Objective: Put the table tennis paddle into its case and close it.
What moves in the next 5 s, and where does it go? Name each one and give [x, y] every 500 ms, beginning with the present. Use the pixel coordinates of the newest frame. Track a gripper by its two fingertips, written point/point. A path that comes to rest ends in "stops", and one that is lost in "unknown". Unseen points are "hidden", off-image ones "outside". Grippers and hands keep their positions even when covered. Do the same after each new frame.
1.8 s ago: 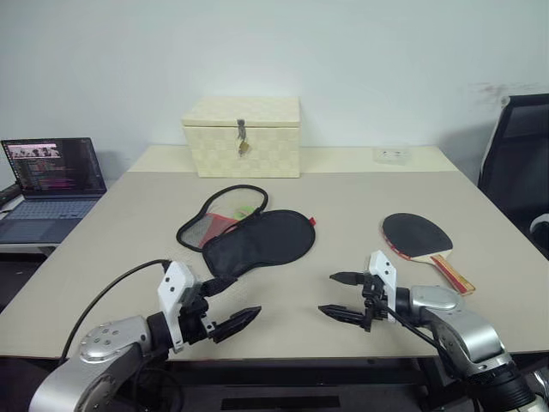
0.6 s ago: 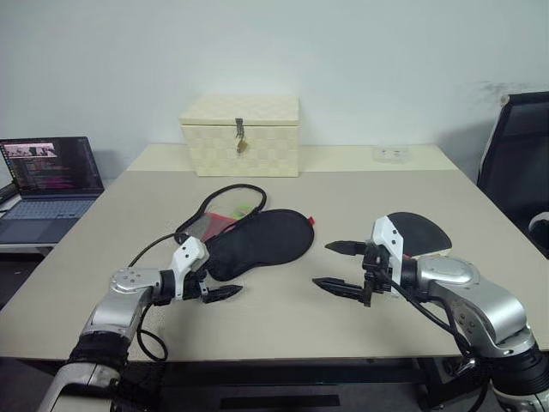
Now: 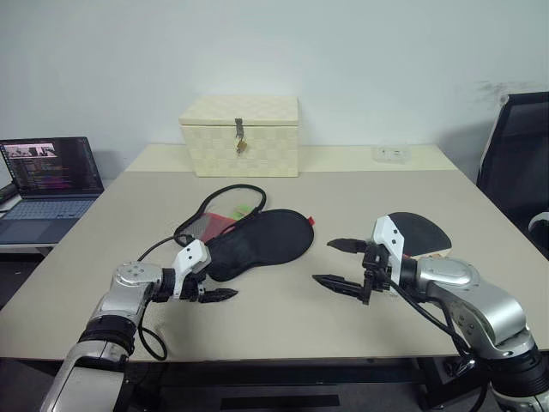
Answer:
black and red paddle case: [245, 233] [250, 232] [284, 238] [283, 238] [283, 238] [282, 236] [279, 236] [292, 245] [302, 250] stops
green ring zipper charm: [244, 213] [245, 213] [256, 215] [252, 216] [252, 216] [252, 216] [252, 216] [259, 219] stops
left gripper: [238, 292]/[218, 266] [243, 277]/[239, 274] [303, 279]/[298, 274] [273, 288]/[261, 264] [246, 283]/[234, 259] [242, 286]/[231, 261] [248, 291]/[238, 263] [257, 297]/[248, 269] [263, 299]/[255, 270] [270, 296]/[263, 266] [274, 294]/[268, 264]
right gripper: [311, 276]/[327, 244] [317, 268]/[332, 237] [332, 276]/[347, 244] [331, 270]/[353, 250] [303, 276]/[327, 266] [282, 269]/[297, 263] [281, 266]/[287, 262] [320, 271]/[324, 267] [344, 271]/[353, 263] [385, 262]/[405, 247] [414, 260]/[437, 246]

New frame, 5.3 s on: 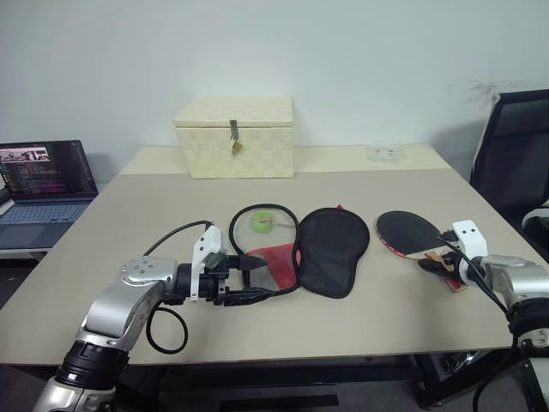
table tennis paddle: [417, 241] [424, 221] [339, 220] [338, 228] [339, 232] [338, 235] [338, 238] [336, 238] [330, 240] stops
left gripper: [274, 293]/[268, 263] [267, 291]/[259, 263] [267, 290]/[259, 263] [267, 291]/[258, 264] [266, 291]/[257, 263] [265, 291]/[257, 263] [265, 290]/[257, 262] [263, 289]/[256, 261] [261, 288]/[252, 261] [258, 284]/[249, 258] [234, 263]/[229, 257]
right gripper: [418, 263]/[439, 252] [431, 245]/[440, 241] [348, 252]/[358, 246] [345, 257]/[355, 251] [347, 262]/[358, 256] [351, 271]/[366, 264] [356, 281]/[375, 271] [340, 291]/[355, 280] [323, 290]/[341, 277] [331, 277]/[347, 262] [338, 275]/[349, 254]

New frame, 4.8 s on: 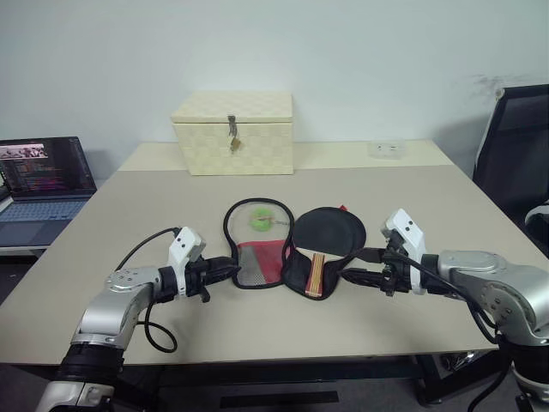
table tennis paddle: [326, 241] [329, 241] [332, 241] [332, 241] [331, 241] [331, 241] [327, 241] [324, 240] [317, 246] [306, 257] [298, 269]
black and red paddle case: [293, 248] [297, 248] [300, 247] [309, 248] [319, 248] [326, 249] [322, 249] [320, 248] [314, 254] [303, 267] [297, 282]
left gripper: [241, 269]/[237, 261] [222, 255]/[218, 252] [244, 246]/[240, 244] [250, 244]/[247, 241] [257, 242]/[254, 239] [262, 241]/[259, 238] [261, 240]/[258, 236] [257, 243]/[255, 239] [255, 251]/[252, 248] [255, 262]/[253, 259] [256, 269]/[253, 266]
right gripper: [338, 273]/[349, 253] [339, 278]/[350, 254] [341, 276]/[353, 251] [338, 271]/[353, 253] [334, 265]/[353, 255] [330, 262]/[352, 258] [316, 264]/[330, 257] [322, 262]/[328, 258] [321, 270]/[325, 266] [314, 283]/[318, 279] [308, 298]/[312, 294]

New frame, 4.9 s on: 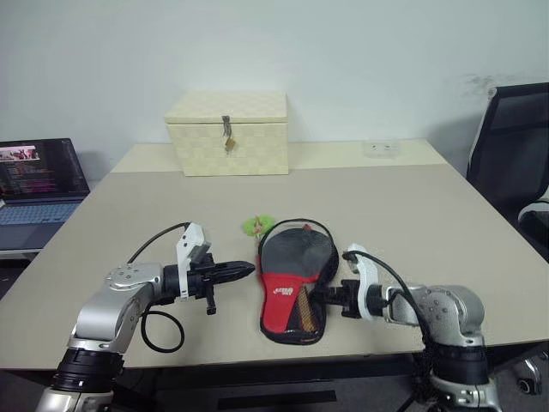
table tennis paddle: [298, 267] [296, 279] [298, 275] [300, 272] stops
black and red paddle case: [298, 279] [294, 292] [297, 290] [299, 289] stops
green ring zipper charm: [258, 226] [258, 233] [260, 233] [262, 233] [262, 233] [264, 232] [267, 231] [268, 231] [266, 231] [271, 227] [290, 220]
left gripper: [256, 269]/[253, 265] [257, 271]/[255, 268] [258, 272]/[255, 269] [259, 273]/[256, 269] [256, 261]/[248, 252] [265, 241]/[247, 228] [274, 237]/[252, 225] [270, 240]/[259, 233] [264, 238]/[260, 234] [268, 231]/[265, 227] [289, 222]/[285, 219]
right gripper: [309, 295]/[312, 291] [307, 311]/[311, 306] [313, 308]/[324, 299] [318, 305]/[338, 291] [302, 293]/[323, 269] [288, 286]/[308, 262] [288, 285]/[309, 262] [280, 271]/[302, 249] [276, 272]/[296, 252] [277, 286]/[295, 268] [278, 297]/[295, 277]

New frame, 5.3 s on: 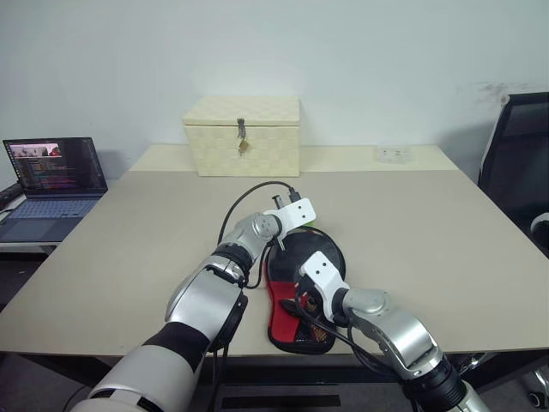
green ring zipper charm: [303, 218] [300, 211] [329, 213] [352, 223] [351, 234] [344, 231] [343, 231] [341, 230] [341, 230] [359, 239] [383, 264]
left gripper: [302, 221]/[298, 217] [303, 214]/[299, 210] [331, 218]/[329, 215] [353, 229]/[351, 226] [352, 235]/[347, 228] [336, 224]/[315, 209] [314, 260]/[298, 239] [318, 269]/[304, 245] [318, 269]/[304, 245] [322, 274]/[308, 249] [327, 281]/[313, 253]
right gripper: [280, 302]/[297, 282] [279, 306]/[297, 285] [279, 309]/[297, 288] [279, 309]/[296, 289] [283, 310]/[299, 289] [308, 307]/[324, 282] [342, 274]/[358, 246] [344, 245]/[358, 225] [335, 242]/[348, 227] [356, 246]/[361, 241] [382, 271]/[386, 266]

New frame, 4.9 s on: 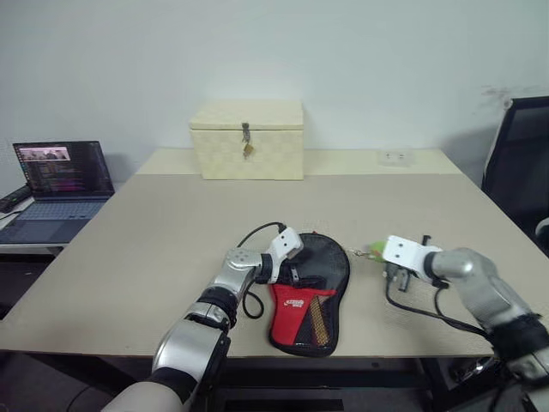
table tennis paddle: [311, 276] [314, 278] [324, 286] [322, 287] [316, 287] [315, 286] [311, 281] [300, 268] stops
black and red paddle case: [308, 293] [311, 294] [317, 302] [315, 304] [309, 302] [310, 302] [307, 298] [297, 284] [299, 286] stops
green ring zipper charm: [383, 251] [383, 312] [381, 358] [343, 372] [330, 377] [331, 376] [337, 362] [360, 317] [366, 319] stops
left gripper: [326, 280]/[312, 252] [330, 283]/[317, 255] [335, 284]/[323, 255] [333, 283]/[320, 254] [299, 293]/[290, 262] [286, 311]/[281, 273] [285, 314]/[282, 274] [287, 310]/[282, 270] [296, 300]/[291, 260] [304, 288]/[300, 253] [312, 282]/[305, 251]
right gripper: [382, 257]/[385, 253] [383, 325]/[387, 318] [382, 374]/[385, 363] [367, 370]/[356, 339] [352, 289]/[358, 276] [343, 269]/[349, 262] [337, 258]/[341, 253] [317, 240]/[321, 236] [315, 245]/[325, 235] [343, 272]/[362, 251] [349, 312]/[367, 287]

